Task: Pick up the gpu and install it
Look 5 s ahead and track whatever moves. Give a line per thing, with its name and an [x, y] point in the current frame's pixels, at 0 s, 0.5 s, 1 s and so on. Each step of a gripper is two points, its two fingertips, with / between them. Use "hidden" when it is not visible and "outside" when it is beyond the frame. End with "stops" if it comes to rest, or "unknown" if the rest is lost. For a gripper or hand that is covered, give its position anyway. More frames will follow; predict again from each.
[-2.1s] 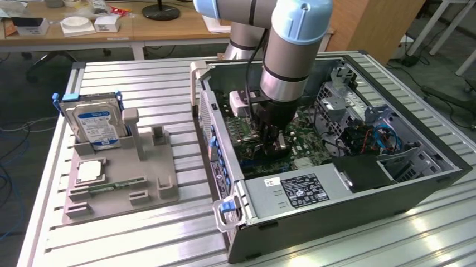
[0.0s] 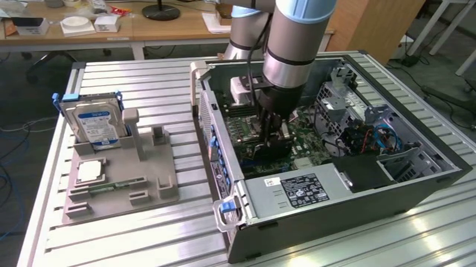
gripper: [263, 141]/[267, 150] [264, 139]/[268, 148] [265, 141]/[267, 146] [266, 144]/[266, 144] [266, 144]/[266, 144] [266, 144]/[266, 144] [266, 144]/[266, 144] [260, 145]/[261, 145] [254, 145]/[254, 145] [247, 146]/[247, 146] [241, 145]/[241, 145]

